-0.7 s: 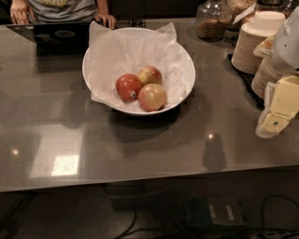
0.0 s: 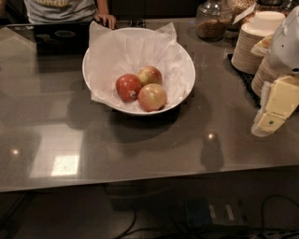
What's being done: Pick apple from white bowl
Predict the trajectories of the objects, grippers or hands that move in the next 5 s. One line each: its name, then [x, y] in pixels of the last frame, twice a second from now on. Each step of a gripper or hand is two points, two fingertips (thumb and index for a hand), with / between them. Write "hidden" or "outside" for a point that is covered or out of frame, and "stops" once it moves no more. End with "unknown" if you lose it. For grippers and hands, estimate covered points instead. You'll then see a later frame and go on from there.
robot gripper: [259, 133]/[252, 51] [225, 125]/[217, 48] [206, 119]/[195, 44] [193, 114]/[181, 40] [179, 109]/[168, 36] [167, 103]/[155, 33] [159, 103]/[146, 39] [151, 103]/[139, 49] [146, 102]/[135, 55] [143, 100]/[131, 57] [139, 98]/[128, 59]
human hand on the left: outside [9, 14]/[1, 20] [17, 14]/[11, 18] [24, 14]/[21, 17] [22, 15]/[21, 20] outside outside [9, 3]/[13, 10] [36, 4]/[35, 9] [62, 4]/[58, 9] [62, 1]/[59, 12]
human hand on the right: [98, 21]/[104, 26] [98, 20]/[105, 26] [98, 20]/[104, 26] [98, 20]/[104, 26] [98, 20]/[104, 26] [98, 20]/[104, 26] [98, 20]/[104, 26] [98, 19]/[103, 24] [119, 15]/[123, 21] [140, 13]/[143, 18] outside

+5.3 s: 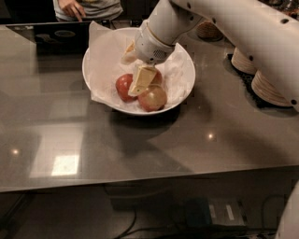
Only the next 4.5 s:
red apple: [129, 87] [129, 87] [129, 88] [131, 88] [131, 89] [133, 83] [135, 78] [138, 69] [145, 56] [161, 57]
large yellow-red apple: [152, 98] [153, 98] [153, 98] [157, 95] [158, 96] [159, 95] [160, 94] stops
robot gripper: [132, 94]/[122, 62] [132, 97]/[122, 65] [131, 100]/[122, 69] [131, 104]/[123, 75] [131, 106]/[123, 80] [133, 101]/[125, 73] [134, 95]/[127, 66] [138, 88]/[130, 57] [145, 77]/[135, 45] [160, 81]/[147, 44]

